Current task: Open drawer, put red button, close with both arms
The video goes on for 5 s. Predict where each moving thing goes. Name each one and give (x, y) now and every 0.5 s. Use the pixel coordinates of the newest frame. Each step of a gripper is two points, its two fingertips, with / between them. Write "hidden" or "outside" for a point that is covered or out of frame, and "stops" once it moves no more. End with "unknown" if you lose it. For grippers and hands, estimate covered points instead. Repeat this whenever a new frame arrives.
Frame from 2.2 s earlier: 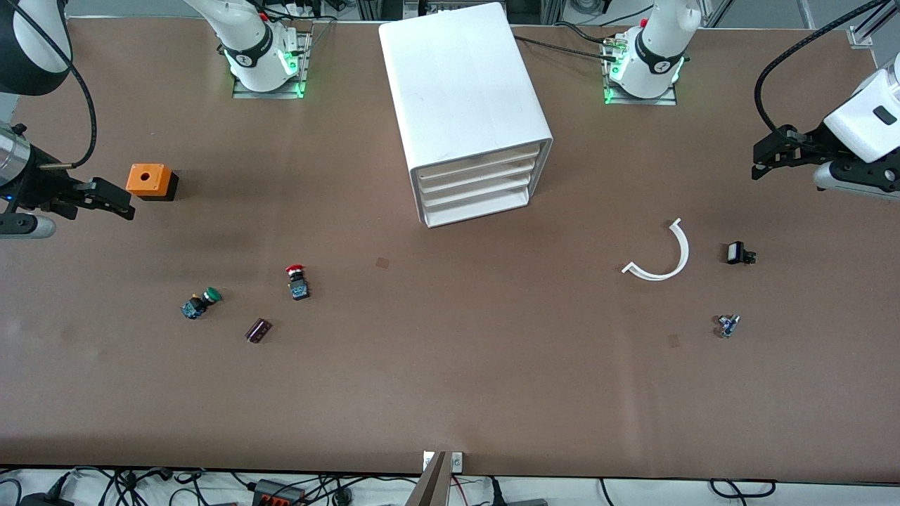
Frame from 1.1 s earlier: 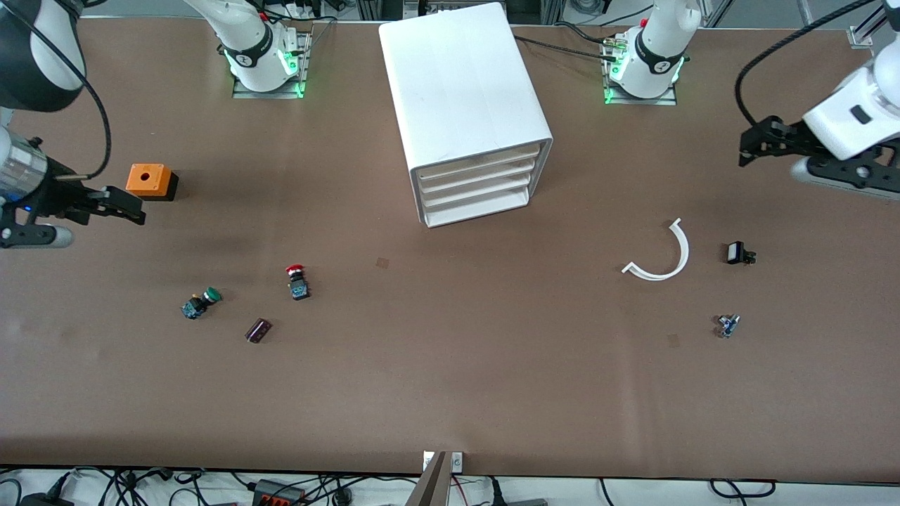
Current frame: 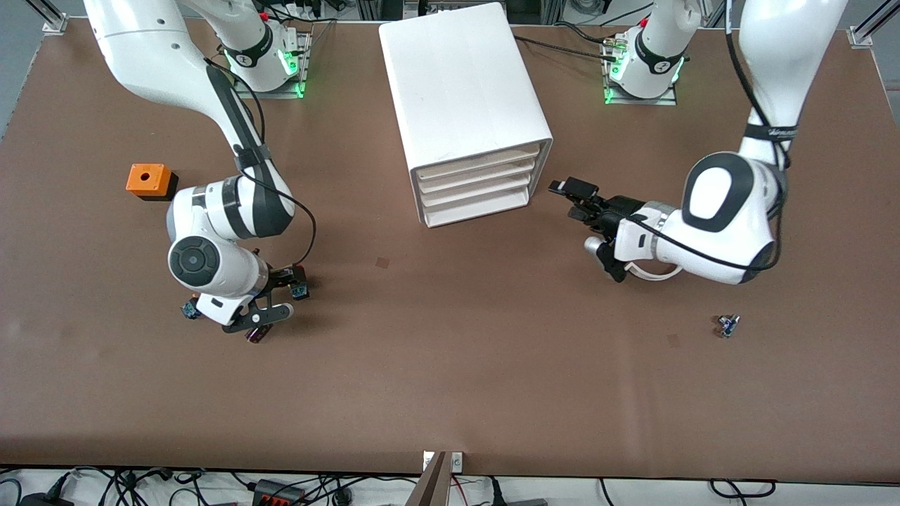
red push button: (297, 281) (297, 281) (297, 281) (298, 286) (301, 293) (317, 287) hidden hidden hidden hidden hidden
white drawer: (474, 153) (474, 153) (474, 153) (474, 153) (475, 158) (482, 186) (485, 198) stops
robot's left gripper: (551, 186)/(569, 209) (527, 188)/(539, 213) (510, 178)/(517, 195) (498, 168)/(502, 179) (499, 173)/(501, 177) (515, 217)/(516, 221) (526, 222)/(532, 240) (571, 215)/(594, 232) (619, 234)/(659, 245) (658, 270)/(701, 278) (653, 272)/(697, 281)
robot's right gripper: (254, 291)/(293, 281) (272, 294)/(309, 283) (283, 291)/(316, 280) (291, 295)/(306, 290) (288, 318)/(304, 311) (304, 307)/(322, 299) (371, 275)/(388, 265) (434, 240)/(452, 232) (465, 222)/(481, 216) (473, 215)/(490, 209) (468, 218)/(496, 208)

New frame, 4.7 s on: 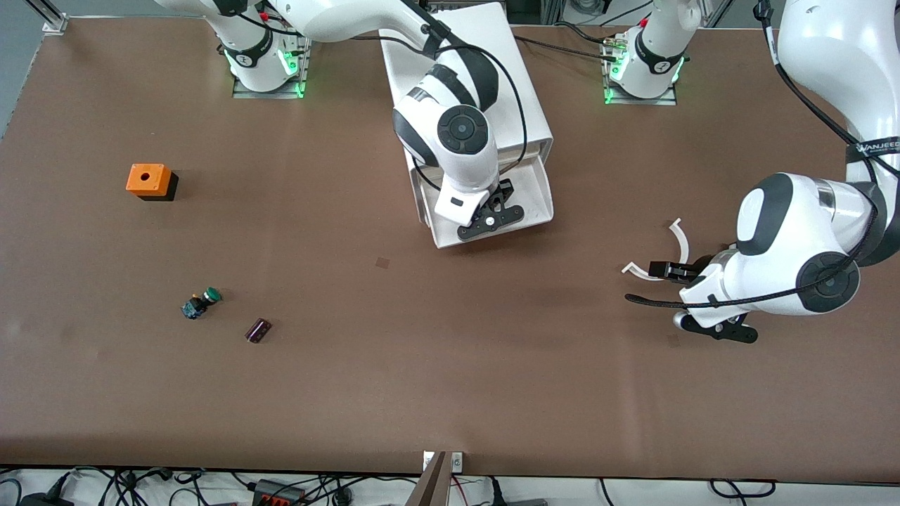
red push button: hidden hidden (481, 205) (481, 205) (480, 203) (474, 179) hidden hidden (470, 167) stops
white drawer: (485, 198) (485, 198) (485, 198) (485, 198) (485, 195) (478, 168) (474, 153) stops
robot's left gripper: (653, 271)/(696, 280) (651, 273)/(695, 279) (581, 285)/(625, 281) (504, 276)/(543, 267) (482, 247)/(520, 242) (474, 211)/(512, 207) (469, 197)/(507, 194) (468, 190)/(506, 188) (497, 230)/(537, 225) (608, 260)/(655, 258) (706, 230)/(762, 236)
robot's right gripper: (473, 216)/(489, 210) (466, 223)/(506, 208) (383, 270)/(430, 263) (235, 307)/(282, 305) (166, 293)/(217, 292) (82, 281)/(134, 283) (30, 234)/(86, 237) (55, 213)/(109, 213) (63, 196)/(117, 196) (70, 205)/(124, 204) (76, 210)/(130, 209)

